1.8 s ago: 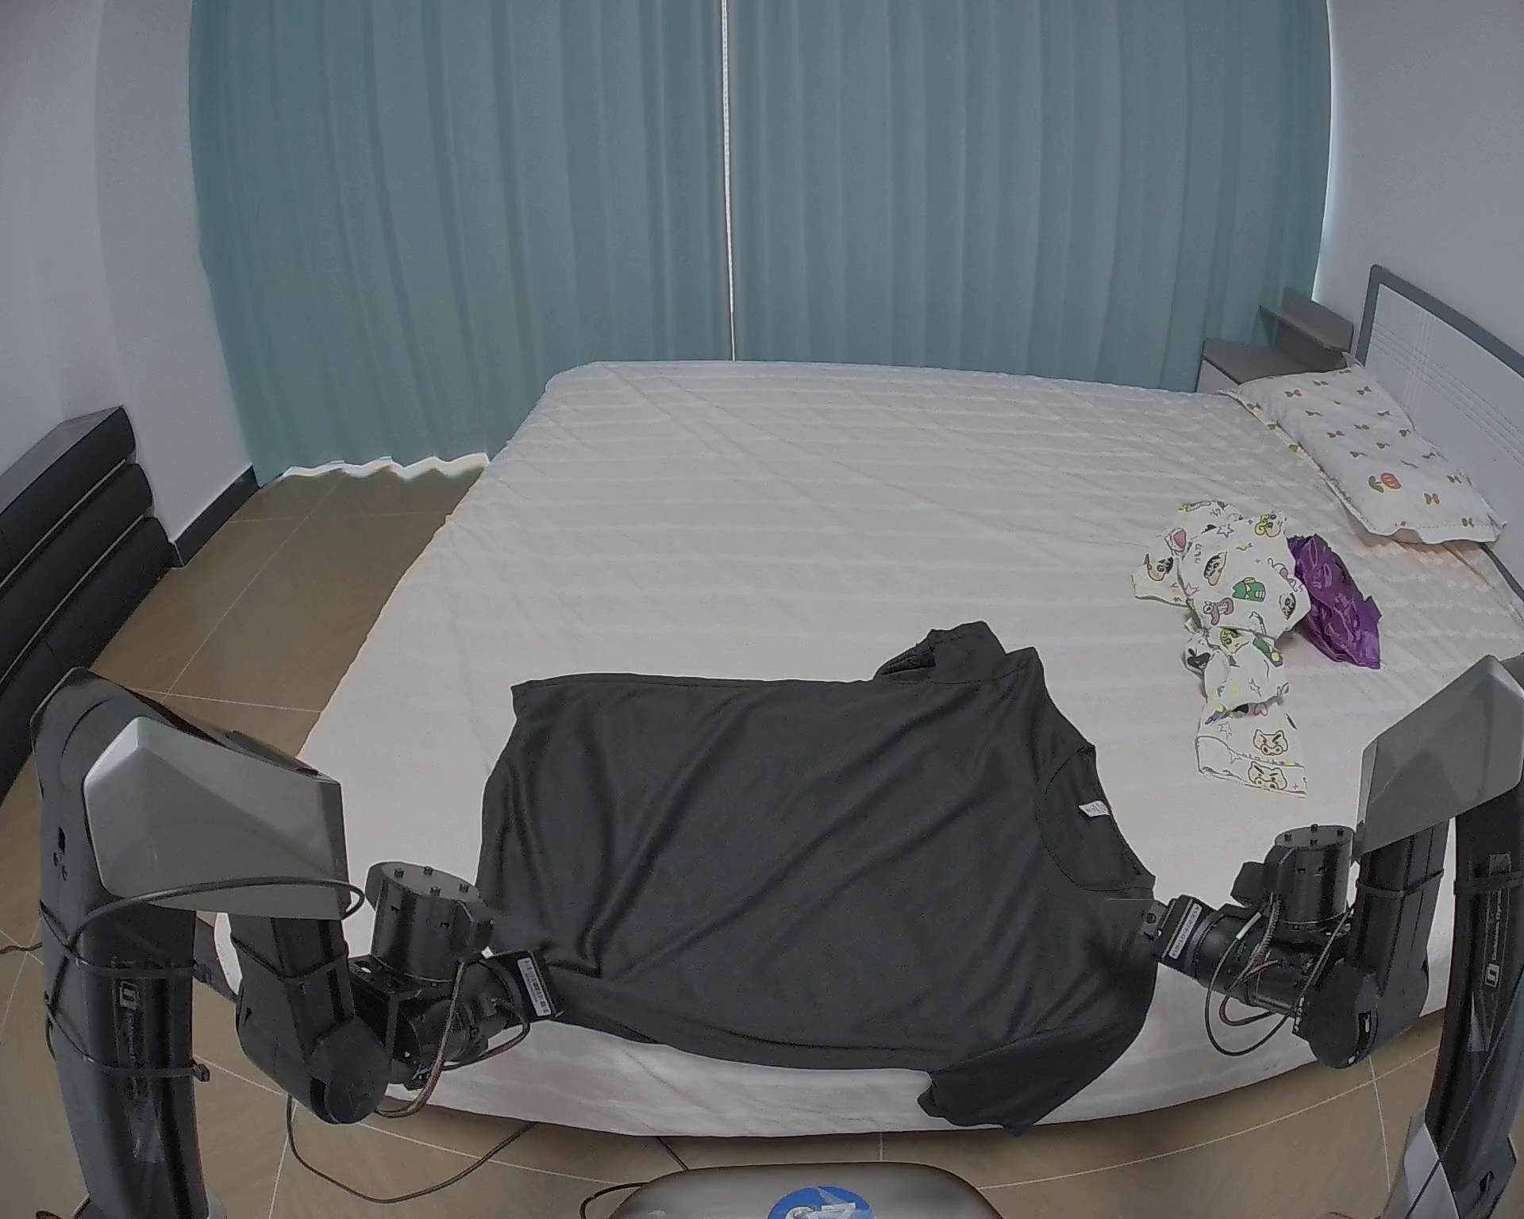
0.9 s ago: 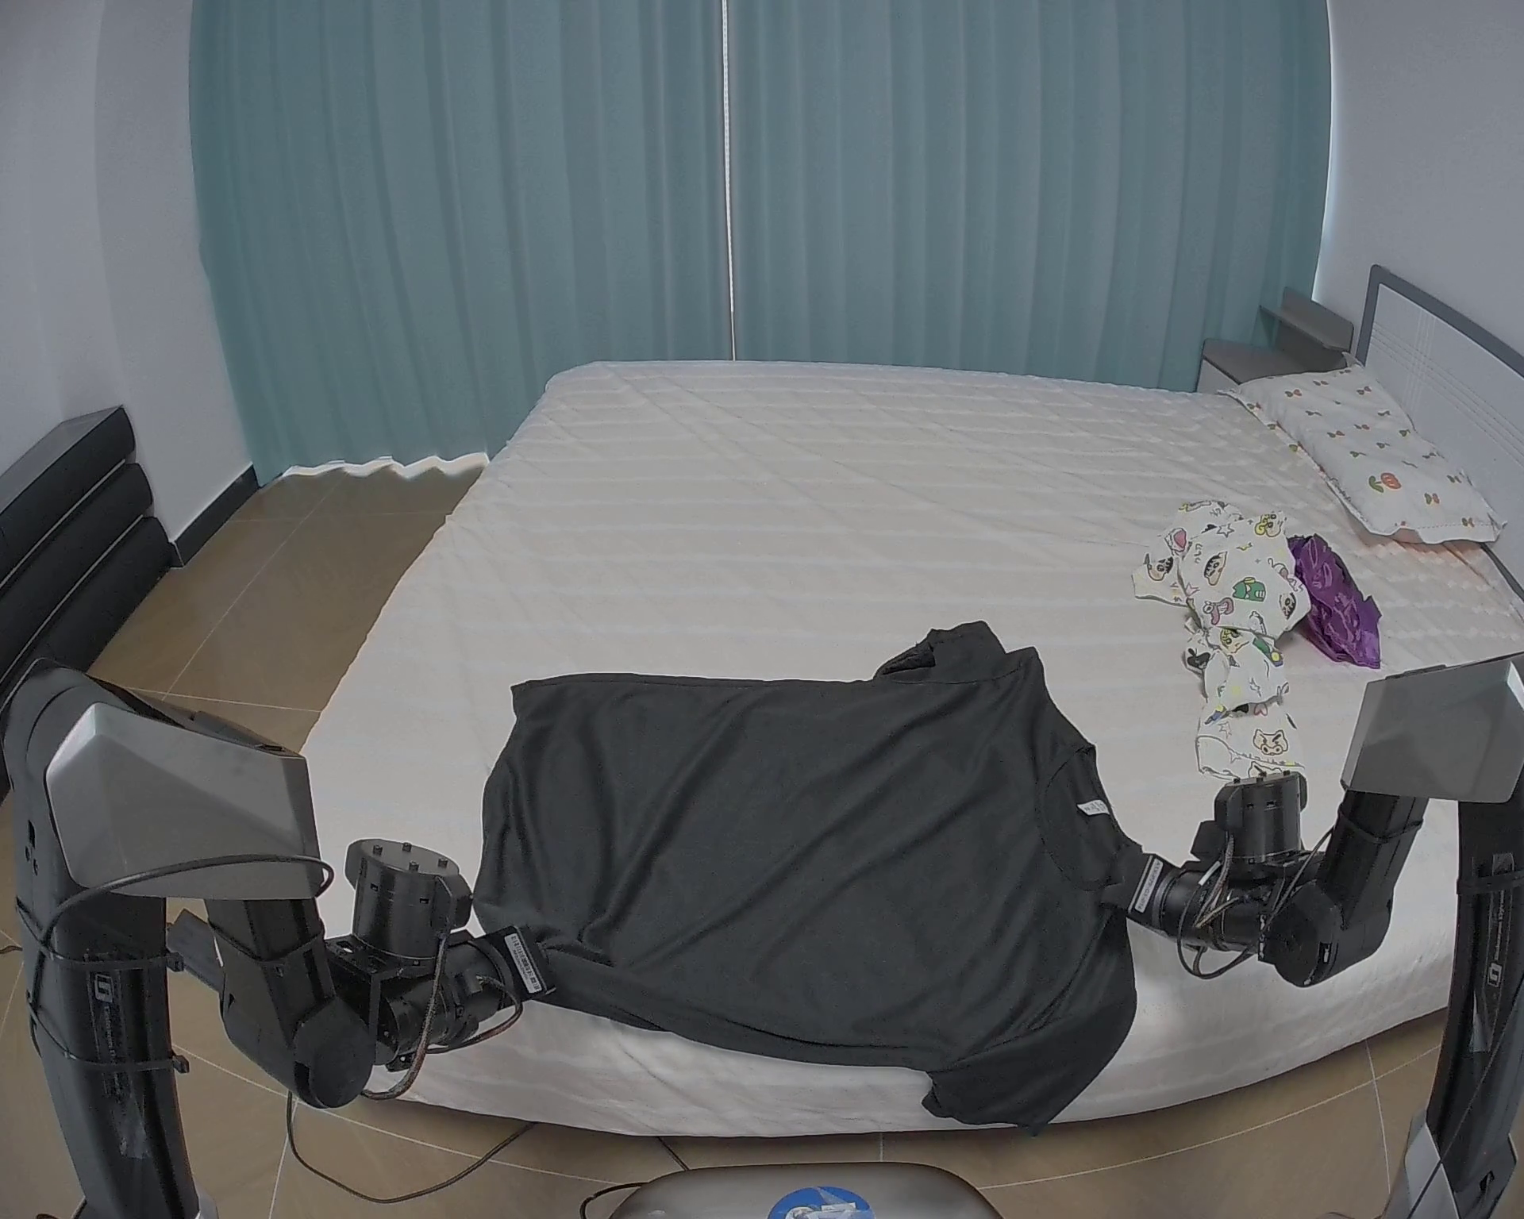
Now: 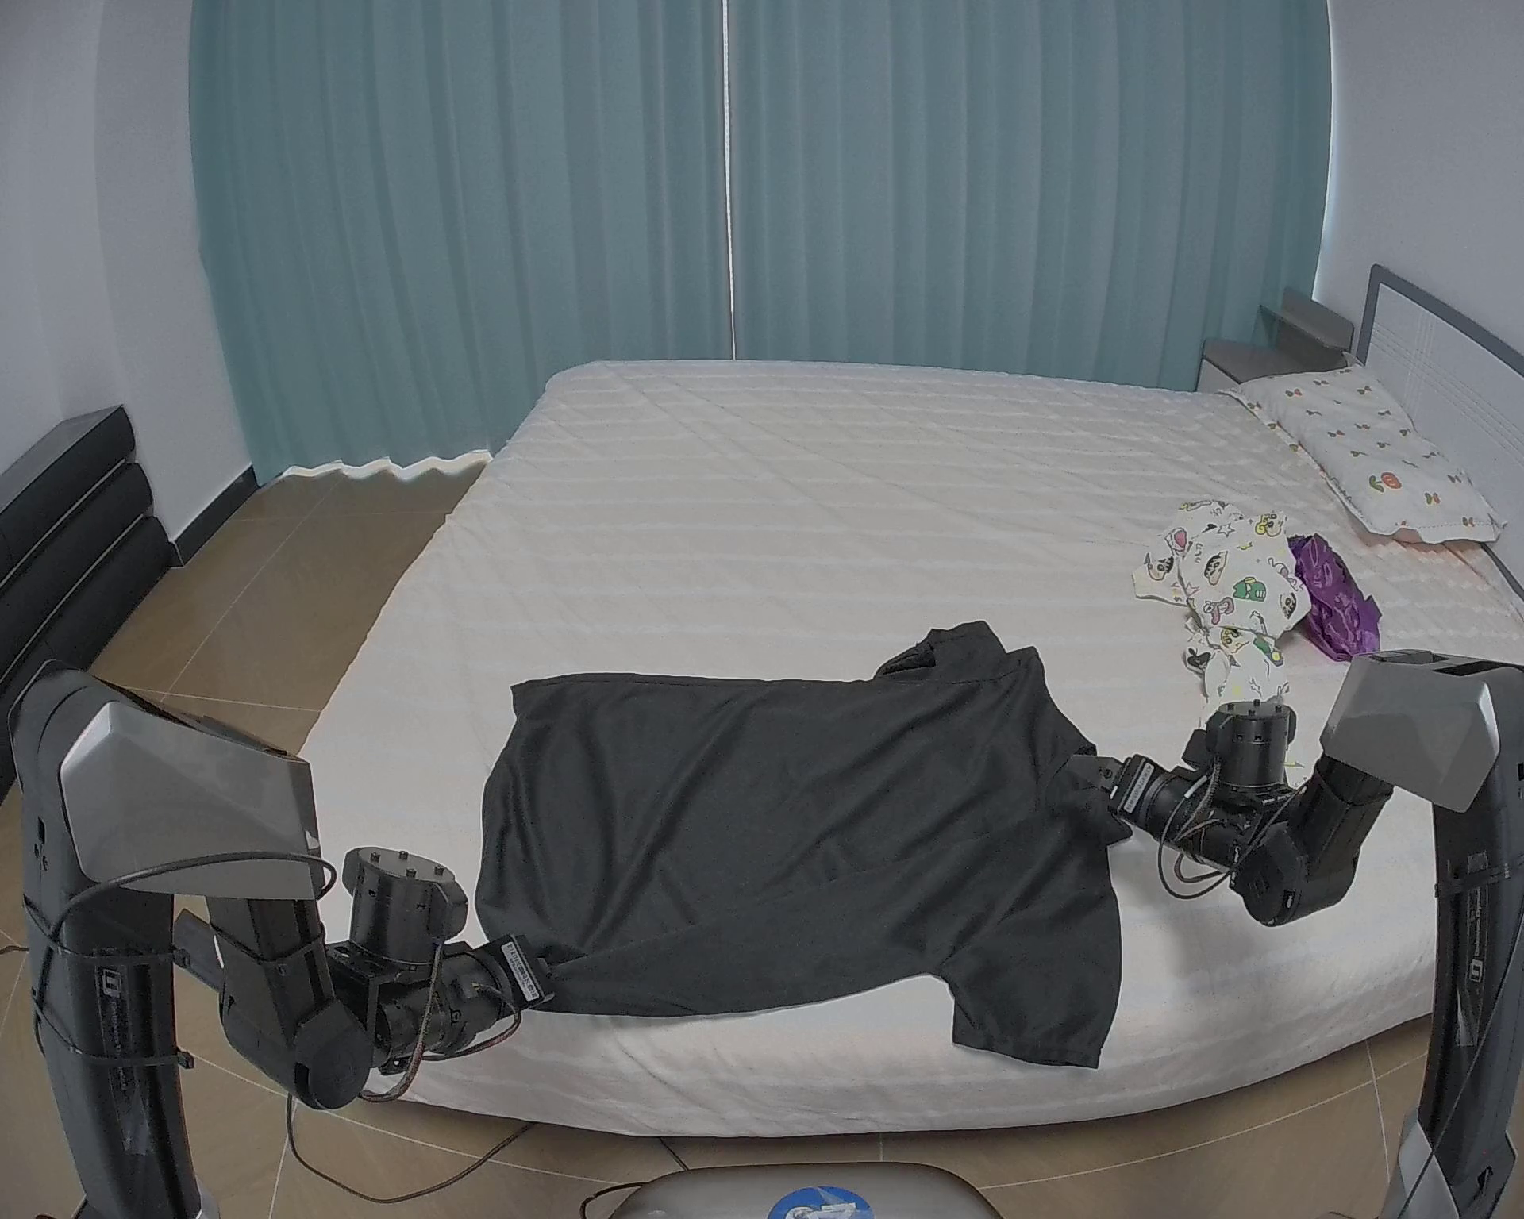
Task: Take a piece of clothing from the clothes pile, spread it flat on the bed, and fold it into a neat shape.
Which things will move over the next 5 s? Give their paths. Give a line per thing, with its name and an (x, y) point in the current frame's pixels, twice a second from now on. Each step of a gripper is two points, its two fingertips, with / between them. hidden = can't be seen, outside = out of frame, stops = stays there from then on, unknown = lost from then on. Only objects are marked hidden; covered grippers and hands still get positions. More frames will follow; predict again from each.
dark gray T-shirt: (819, 841) (819, 841) (819, 841) (819, 841) (819, 841) (819, 842) (822, 847) (818, 866) (809, 879) stops
robot's left gripper: (538, 969)/(545, 966) (539, 971)/(546, 968) (539, 972)/(546, 968) (539, 972)/(546, 968) (539, 972)/(546, 968) (543, 976)/(550, 973) (535, 981)/(541, 978) (500, 992)/(508, 991) (467, 1019)/(475, 1020) (472, 1025)/(481, 1027) (482, 992)/(491, 991)
robot's right gripper: (1083, 761)/(1145, 801) (1088, 924)/(1156, 951) (1057, 1017)/(1138, 1017) (1032, 1052)/(1119, 1046) (1015, 1034)/(1102, 1033) (1064, 1045)/(1081, 1045) (1135, 1056)/(1139, 1056) (1180, 1089)/(1185, 1089) (1196, 1100)/(1201, 1100) (1203, 1068)/(1208, 1068) (1186, 934)/(1191, 935)

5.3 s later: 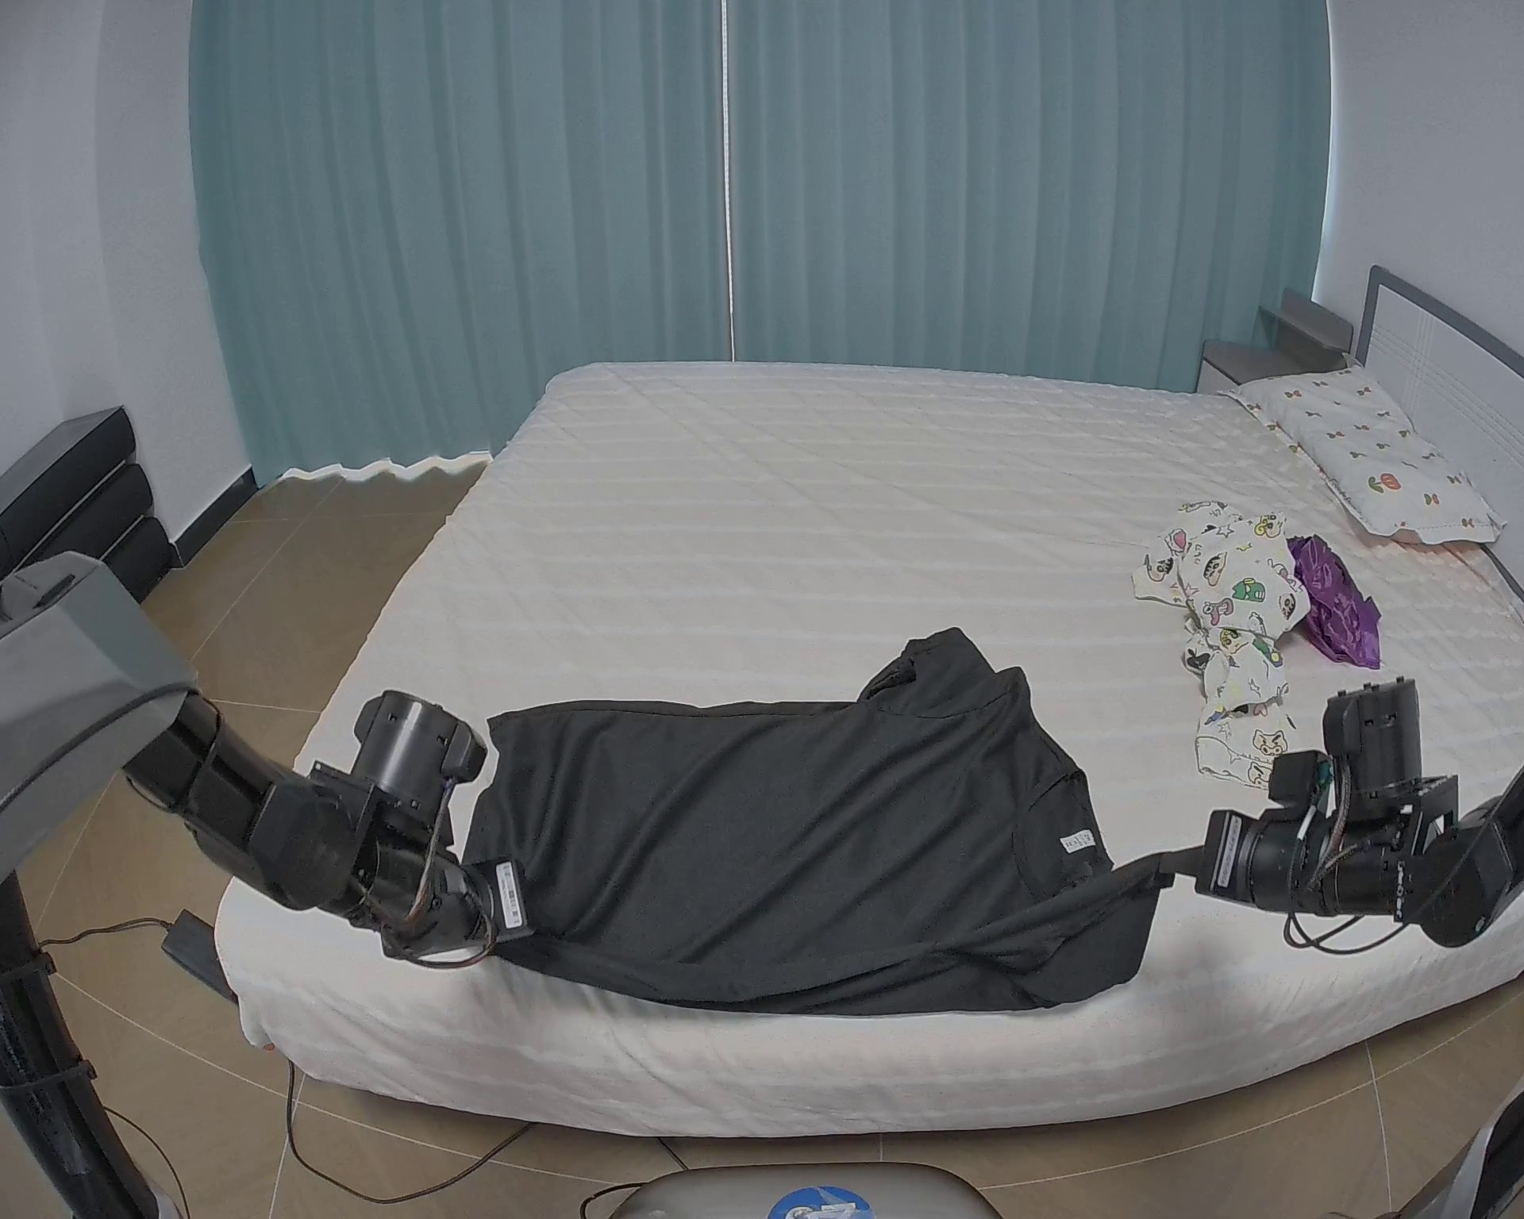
robot's left gripper: (508, 919)/(517, 917) (529, 849)/(536, 844) (499, 885)/(507, 880) (494, 910)/(502, 905) (517, 835)/(524, 829) (511, 844)/(564, 797) (472, 860)/(546, 787) (464, 899)/(539, 823) (457, 857)/(528, 775) (448, 874)/(518, 794) (483, 920)/(569, 855)
robot's right gripper: (1167, 843)/(1171, 844) (1145, 737)/(1150, 740) (1144, 738)/(1148, 741) (1155, 756)/(1159, 758) (1112, 730)/(1116, 732) (1081, 749)/(1086, 751) (1089, 790)/(1093, 793) (1107, 866)/(1117, 872) (1060, 844)/(1139, 887) (1070, 791)/(1138, 851) (1071, 825)/(1138, 883)

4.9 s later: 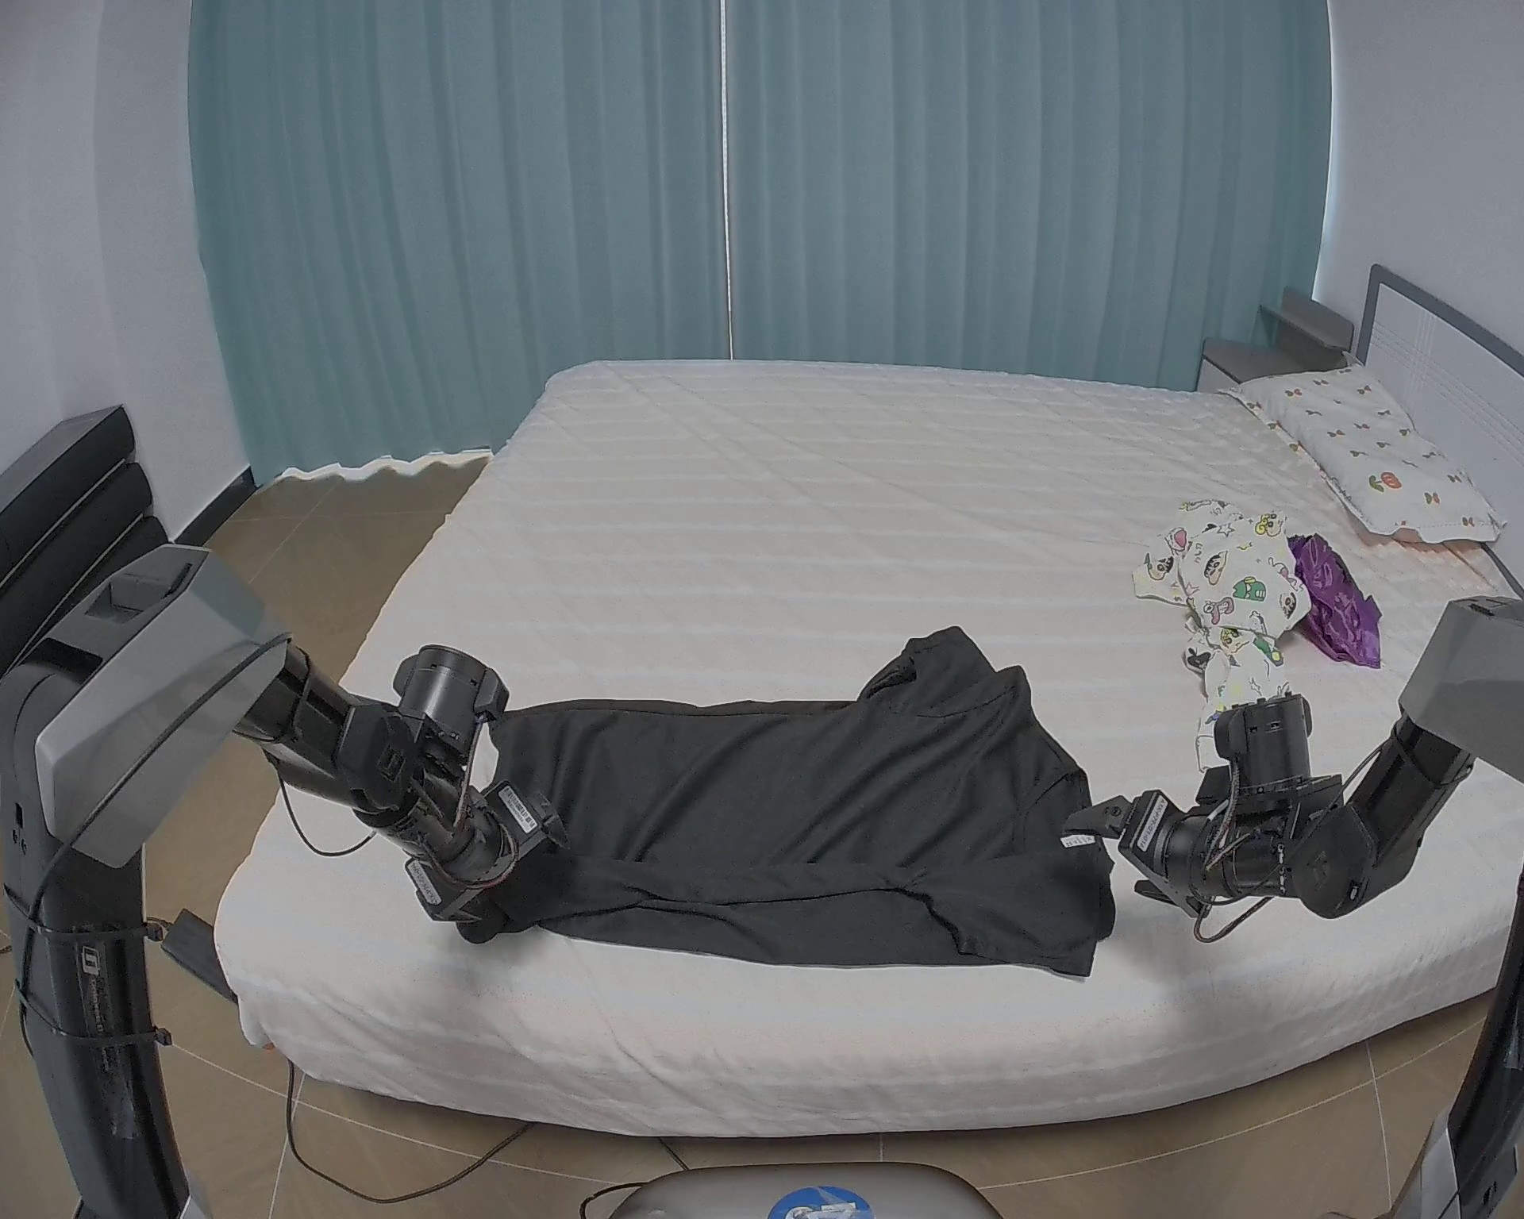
robot's left gripper: (482, 913)/(566, 847) (506, 952)/(595, 889) (522, 922)/(607, 858) (510, 835)/(578, 758) (468, 804)/(523, 724) (532, 822)/(594, 733) (568, 842)/(639, 763) (557, 820)/(624, 745) (489, 768)/(546, 692) (476, 797)/(546, 729) (473, 841)/(549, 784)
robot's right gripper: (1072, 822)/(1139, 881) (1071, 833)/(1138, 890) (1069, 832)/(1137, 890) (1069, 827)/(1136, 884) (1068, 830)/(1135, 888) (1068, 831)/(1135, 889) (1065, 836)/(1133, 892) (1060, 834)/(1128, 890) (1055, 836)/(1125, 891) (1050, 830)/(1120, 885) (1039, 836)/(1111, 889)

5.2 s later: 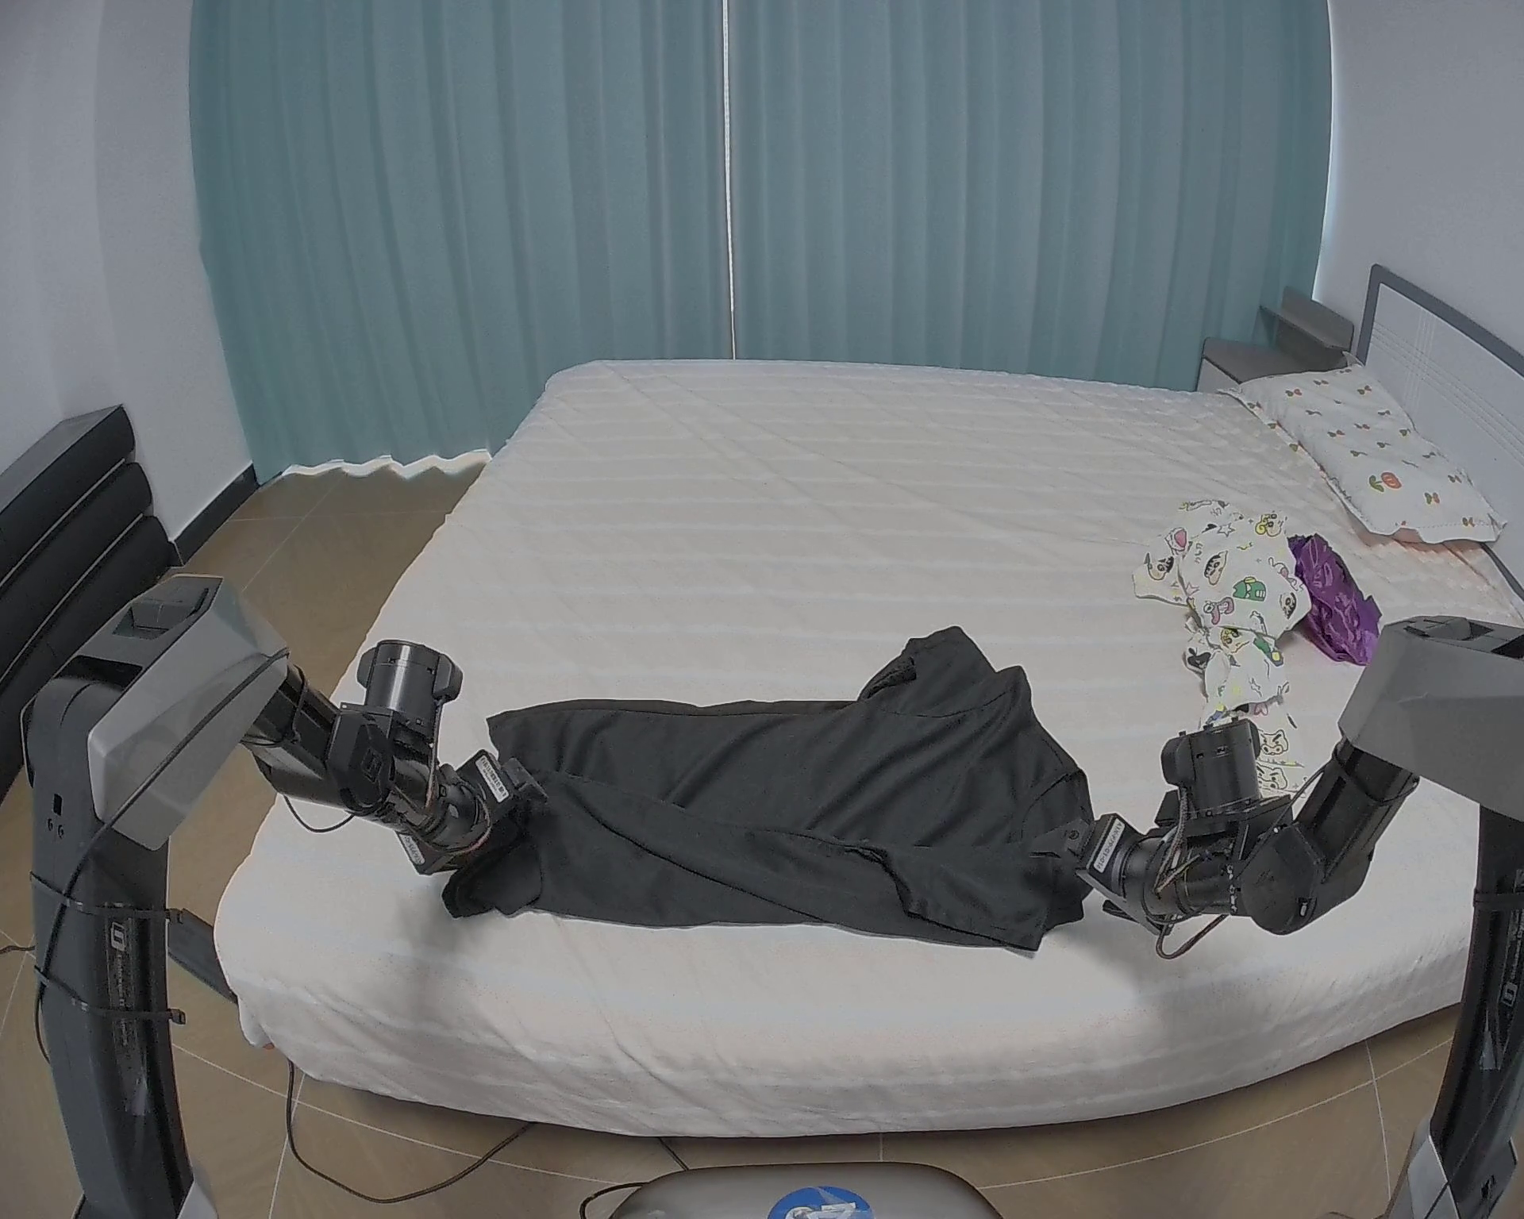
robot's left gripper: (469, 861)/(544, 799) (468, 864)/(539, 794) (465, 862)/(536, 793) (465, 863)/(536, 793) (465, 847)/(535, 775) (461, 802)/(533, 740) (495, 831)/(575, 774) (503, 816)/(523, 805) (487, 804)/(491, 802) (444, 798)/(449, 795) (401, 812)/(406, 809)
robot's right gripper: (1034, 843)/(1103, 899) (1016, 831)/(1084, 889) (1026, 790)/(1096, 845) (996, 793)/(1066, 837) (1029, 822)/(1032, 825) (1059, 774)/(1063, 777) (1069, 775)/(1072, 778) (1068, 777)/(1072, 780) (1071, 773)/(1075, 776) (1093, 753)/(1097, 756) (1128, 763)/(1131, 766)

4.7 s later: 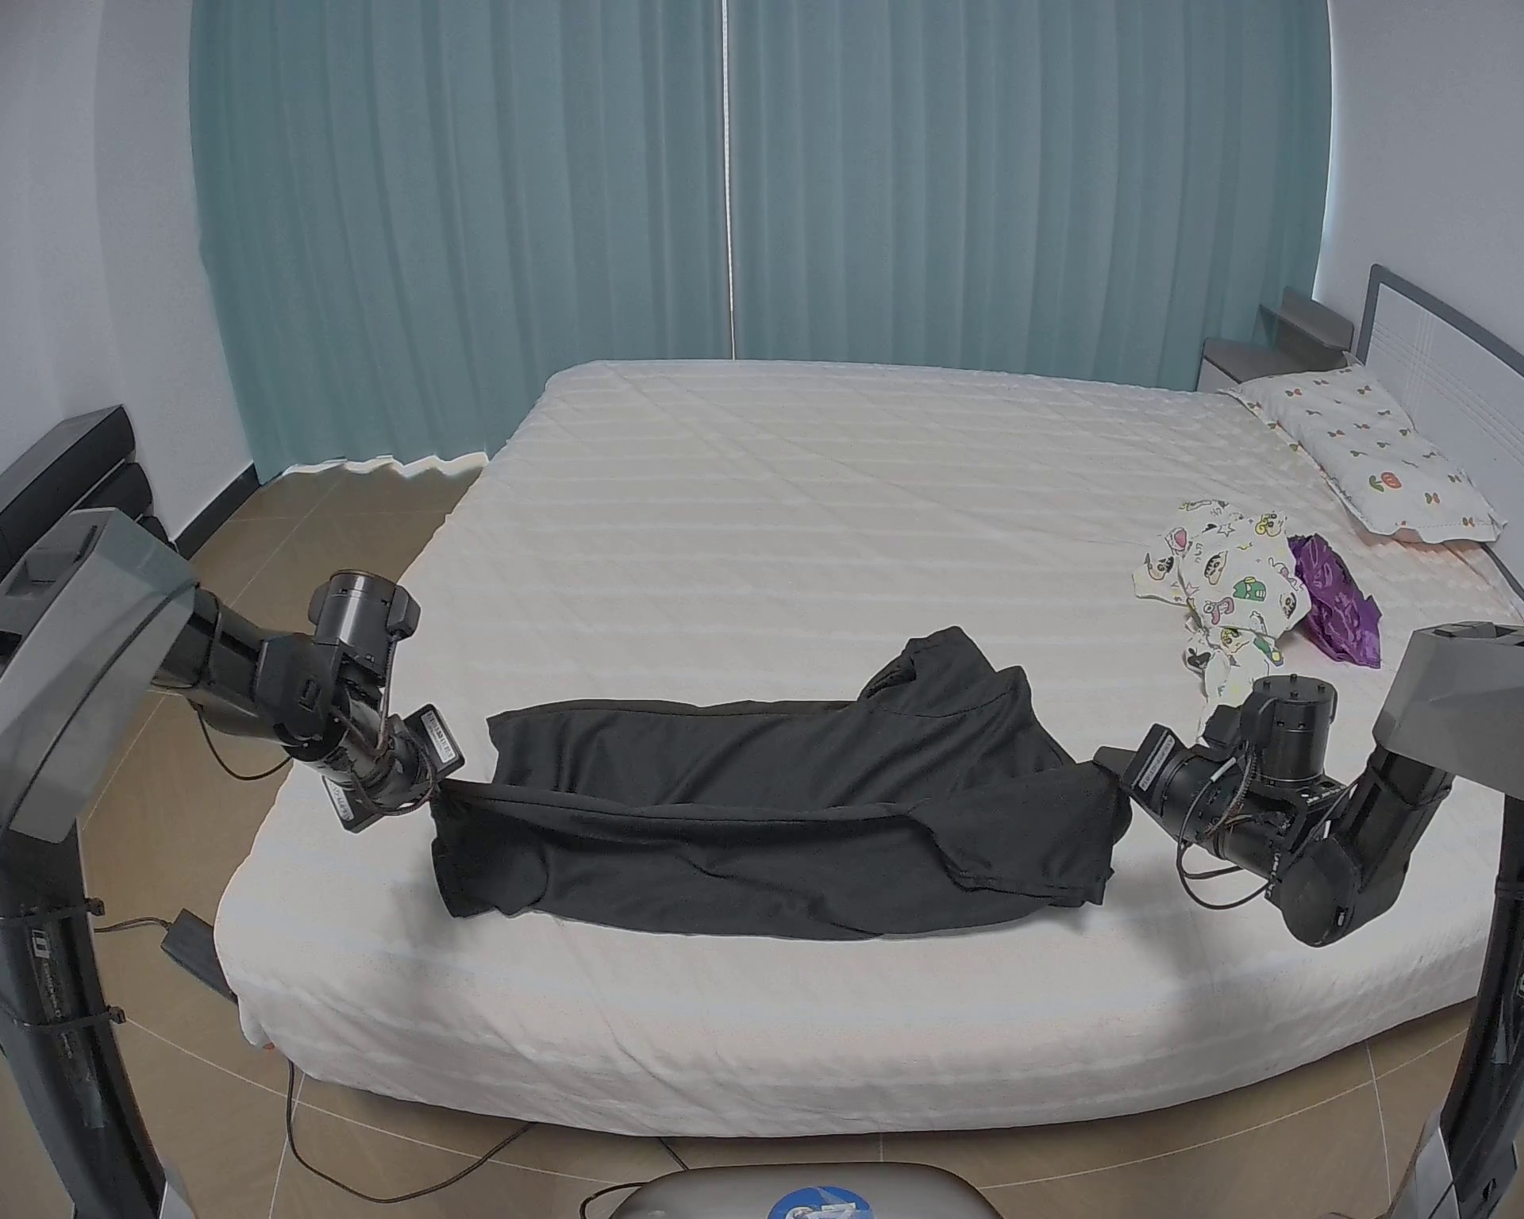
dark gray T-shirt: (795, 810) (795, 814) (810, 826) (812, 843) (813, 858) (814, 878) (805, 863) (795, 848) stops
robot's left gripper: (426, 796)/(431, 793) (386, 833)/(392, 830) (370, 876)/(375, 873) (361, 919)/(367, 917) (353, 945)/(359, 943) (334, 976)/(341, 975) (339, 928)/(345, 926) (379, 857)/(385, 855) (424, 844)/(430, 841) (438, 841)/(443, 838) (420, 861)/(486, 831)
robot's right gripper: (1106, 748)/(1109, 751) (1143, 781)/(1146, 784) (1174, 852)/(1178, 854) (1179, 903)/(1183, 904) (1183, 958)/(1187, 958) (1196, 994)/(1200, 994) (1193, 906)/(1198, 907) (1157, 835)/(1161, 836) (1131, 825)/(1135, 826) (1098, 829)/(1102, 831) (1053, 824)/(1110, 842)

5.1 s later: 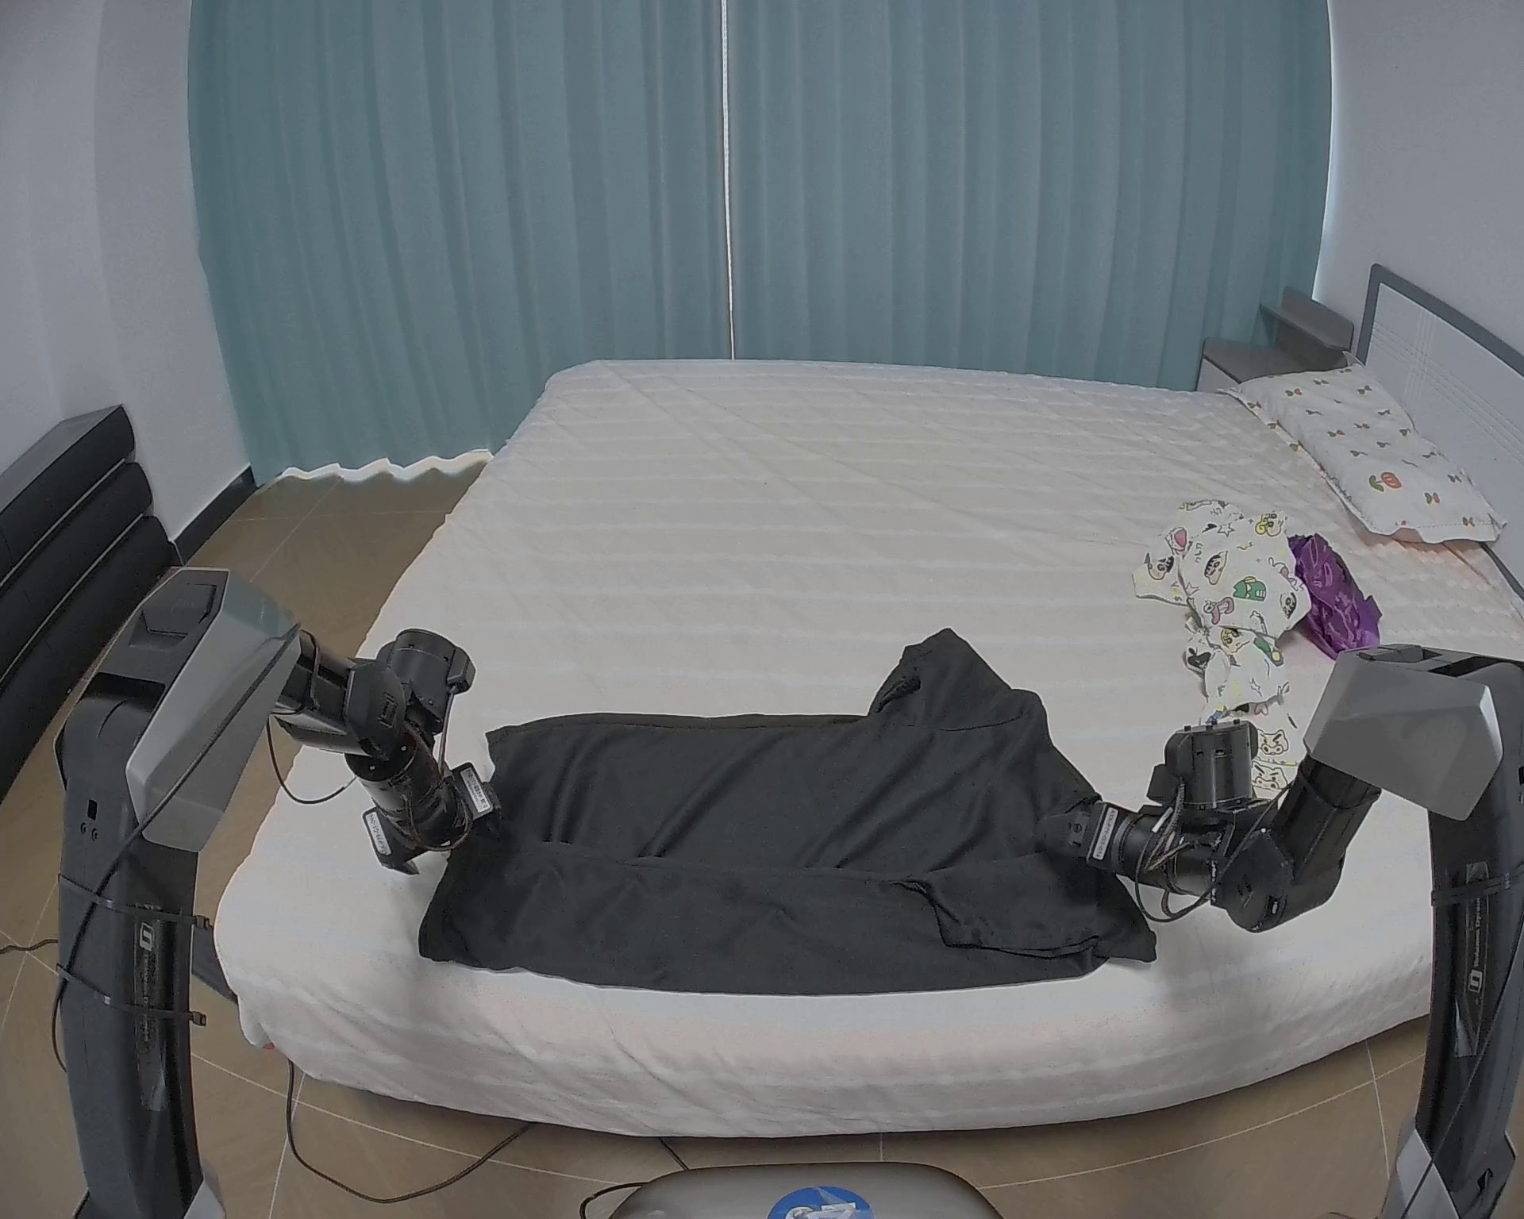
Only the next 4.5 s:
dark gray T-shirt: (793, 850) (793, 850) (790, 874) (787, 903) stops
robot's left gripper: (417, 869)/(500, 828) (369, 855)/(448, 796) (350, 853)/(426, 788) (360, 802)/(434, 735) (435, 772)/(503, 709) (460, 786)/(520, 724) (474, 792)/(520, 746) (489, 771)/(493, 766) (486, 769)/(490, 765) (482, 747)/(486, 743)
robot's right gripper: (1048, 808)/(1118, 837) (1099, 754)/(1164, 802) (1097, 755)/(1162, 806) (1088, 748)/(1153, 798) (1056, 737)/(1121, 784) (1016, 718)/(1085, 761) (1000, 699)/(1070, 739) (989, 688)/(1057, 726) (1007, 716)/(1047, 737) (1039, 712)/(1042, 714)

